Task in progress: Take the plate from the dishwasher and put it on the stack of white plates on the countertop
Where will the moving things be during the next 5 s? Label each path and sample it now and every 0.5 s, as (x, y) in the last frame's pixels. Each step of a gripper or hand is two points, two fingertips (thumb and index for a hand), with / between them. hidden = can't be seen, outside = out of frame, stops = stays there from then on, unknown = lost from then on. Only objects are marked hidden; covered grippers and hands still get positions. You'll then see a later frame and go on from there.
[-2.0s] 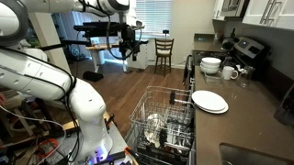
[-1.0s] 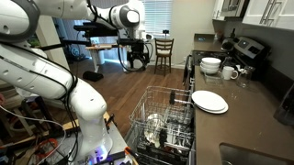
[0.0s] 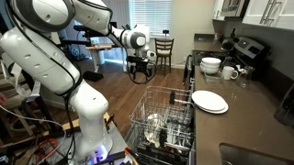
gripper: (146, 82)/(135, 80) (151, 90)/(140, 87) (151, 100)/(140, 98) (150, 106)/(140, 104) (151, 106)/(140, 105) (148, 108)/(140, 107) (146, 109)/(142, 108) (145, 107)/(143, 107) (144, 106)/(143, 106) (144, 107)/(140, 106) (143, 107)/(142, 107)

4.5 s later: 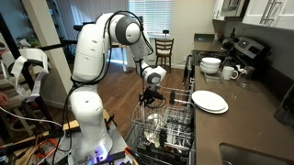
white plate: (143, 112) (143, 113) (143, 113) (143, 112) (143, 110) (142, 108) (141, 106) (142, 104) (152, 105) (155, 105) (156, 105)
gripper: (144, 107)/(140, 106) (143, 107)/(143, 107) (144, 107)/(143, 107) (143, 106)/(143, 105) (143, 102)/(142, 102) (142, 99)/(142, 99) (141, 98)/(140, 98) (142, 96)/(141, 96) (149, 96)/(148, 96) (152, 99)/(151, 99) (153, 99)/(152, 99)

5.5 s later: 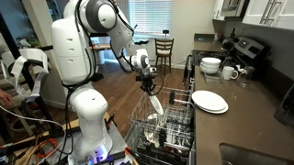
white plate: (156, 104) (157, 97) (162, 92) (164, 91) (166, 91) (166, 90) (167, 88) (175, 85) (184, 88) (185, 88) (187, 90)
human hand: (11, 97)/(11, 102) (12, 97)/(11, 102) (12, 97)/(11, 102) (11, 97)/(10, 102) (11, 97)/(10, 102) (11, 97)/(10, 102) (11, 97)/(10, 102) (9, 98)/(8, 103) (8, 97)/(7, 102) (7, 98)/(6, 103) (5, 98)/(4, 103)
gripper: (151, 96)/(150, 96) (150, 90)/(150, 90) (153, 85)/(152, 86) (156, 84)/(155, 85) (157, 86)/(156, 86) (156, 86)/(156, 87) (157, 84)/(157, 84) (164, 81)/(163, 81) (172, 83)/(172, 83) (173, 84)/(172, 84) (175, 85)/(175, 85)

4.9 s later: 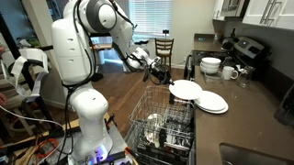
white plate: (186, 90) (191, 91) (198, 94) (199, 95) (200, 97) (203, 97) (206, 97) (208, 98) (210, 99) stops
gripper: (174, 85)/(174, 85) (179, 86)/(179, 86) (186, 87)/(185, 88) (188, 89)/(188, 89) (188, 90)/(187, 91) (191, 91)/(191, 92) (195, 91)/(194, 92) (196, 91)/(195, 92) (196, 93)/(194, 94) (198, 93)/(196, 94) (200, 92)/(197, 94)

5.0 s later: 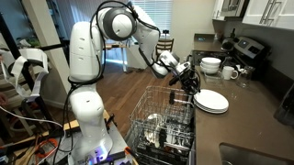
gripper: (200, 92)/(197, 94) (203, 89)/(195, 93) (203, 88)/(192, 92) (206, 89)/(195, 95) (205, 89)/(195, 96) (205, 88)/(194, 95) (204, 86)/(194, 93) (203, 86)/(193, 92) (200, 84)/(190, 89) (192, 75)/(182, 80) (184, 68)/(174, 72)

